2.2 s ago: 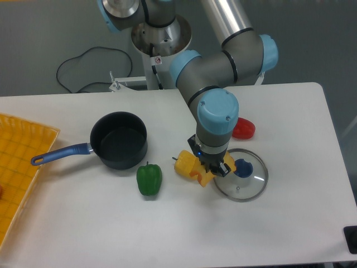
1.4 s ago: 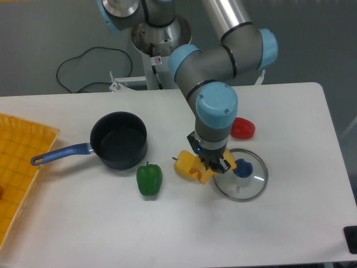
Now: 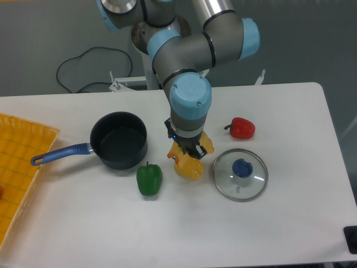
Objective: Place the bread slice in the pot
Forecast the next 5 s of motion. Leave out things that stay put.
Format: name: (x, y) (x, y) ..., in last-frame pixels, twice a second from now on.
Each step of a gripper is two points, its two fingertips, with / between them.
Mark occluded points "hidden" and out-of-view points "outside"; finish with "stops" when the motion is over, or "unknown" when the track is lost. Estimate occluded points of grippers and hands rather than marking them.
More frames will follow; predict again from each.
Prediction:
bread slice: (191, 147) (189, 145) (183, 141) (172, 138) (158, 133) (147, 127) (137, 126) (130, 124) (124, 124) (120, 124) (118, 127)
gripper: (184, 149)/(184, 149) (182, 147)/(182, 147) (176, 143)/(176, 143) (165, 140)/(165, 140) (150, 135)/(150, 135) (139, 128)/(139, 128) (131, 128)/(131, 128) (121, 127)/(121, 127) (117, 125)/(116, 124) (113, 127)/(113, 127) (111, 129)/(111, 129)

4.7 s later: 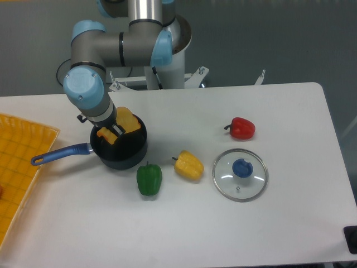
bread slice: (119, 125) (117, 128) (117, 130) (118, 132) (119, 133) (119, 133) (119, 133) (119, 135) (119, 137) (119, 139) (119, 140)
gripper: (113, 127)/(112, 127) (109, 132)/(108, 132) (110, 134)/(109, 133) (113, 135)/(112, 135) (114, 137)/(112, 135) (116, 137)/(112, 133) (117, 140)/(110, 132) (118, 141)/(108, 131) (119, 143)/(106, 130) (119, 146)/(104, 131) (121, 150)/(102, 130)

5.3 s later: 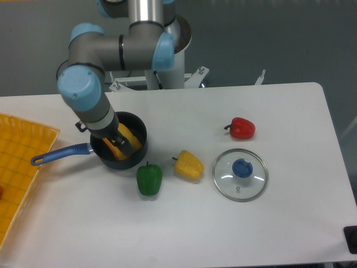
gripper: (125, 153)/(104, 134) (137, 142)/(112, 124) (134, 138)/(111, 119) (123, 138)/(101, 118) (117, 138)/(97, 118) (117, 143)/(97, 124) (118, 145)/(97, 125) (116, 146)/(96, 126) (120, 147)/(100, 128) (122, 147)/(102, 128) (125, 153)/(103, 133)

